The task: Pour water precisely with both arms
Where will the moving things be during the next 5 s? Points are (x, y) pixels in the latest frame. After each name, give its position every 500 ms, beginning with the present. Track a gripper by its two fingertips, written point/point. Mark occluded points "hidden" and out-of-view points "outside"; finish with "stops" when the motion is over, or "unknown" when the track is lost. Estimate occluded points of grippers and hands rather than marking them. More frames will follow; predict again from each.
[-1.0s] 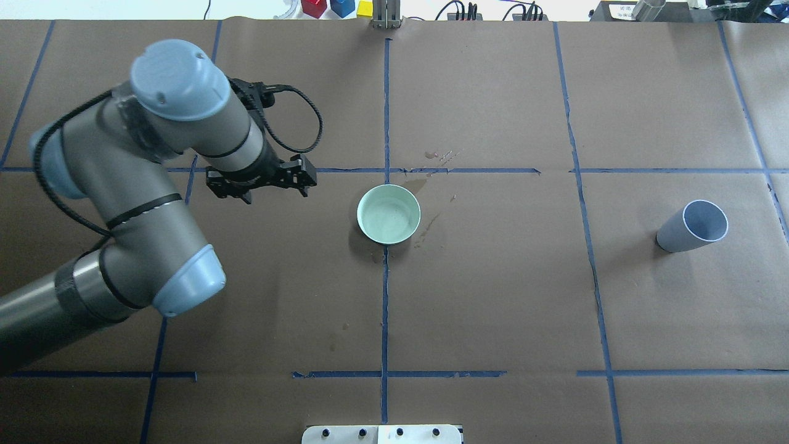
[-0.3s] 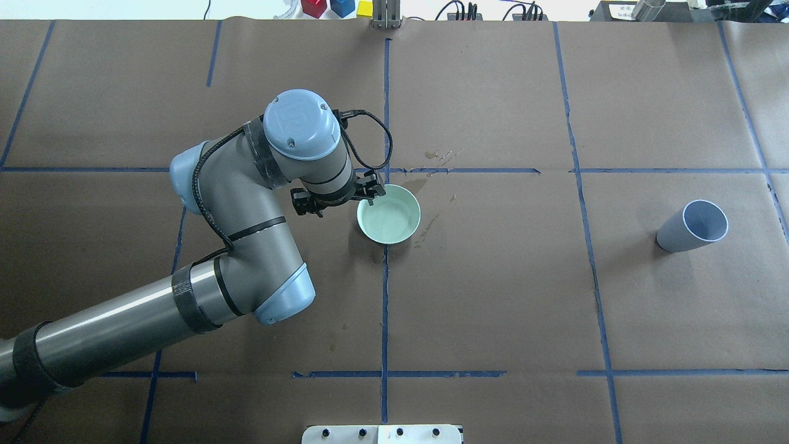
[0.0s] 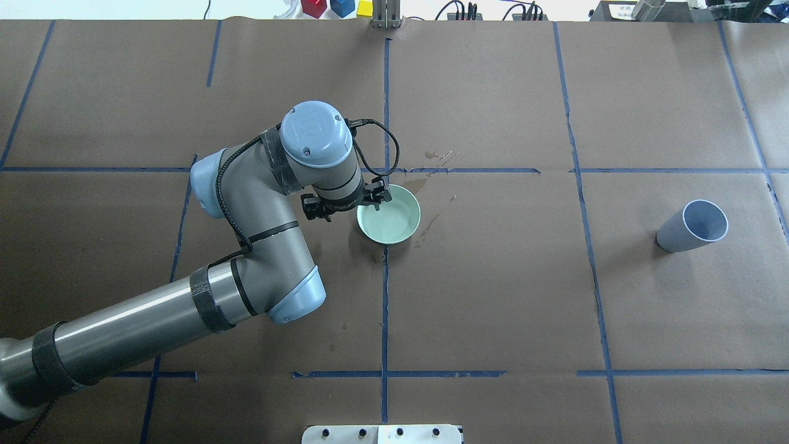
pale green bowl: (388, 215) (388, 215) (388, 215) (385, 207) (380, 195) (349, 181) (252, 157) (150, 154) (67, 185) (50, 208) (48, 211)
robot's left gripper: (330, 217)/(374, 207) (343, 221)/(370, 215) (359, 223)/(361, 223) (362, 222)/(364, 222) (365, 207)/(366, 207) (318, 189)/(319, 188) (220, 162)/(221, 161) (100, 156)/(101, 156) (37, 184)/(38, 184) (21, 205)/(22, 205) (22, 209)/(23, 209)

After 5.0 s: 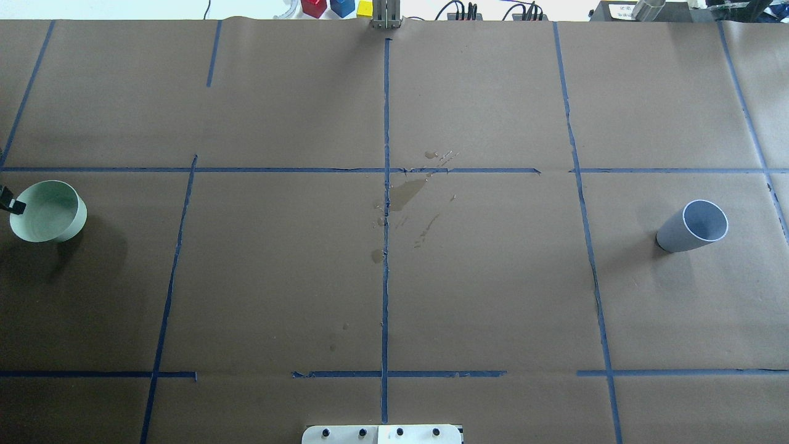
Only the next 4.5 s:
pale green bowl: (48, 211) (67, 210) (79, 216) stops
robot's left gripper: (23, 209)/(24, 209) (39, 211)/(40, 211) (43, 215)/(64, 216) (37, 203)/(70, 203) outside/(29, 185) outside outside outside outside outside

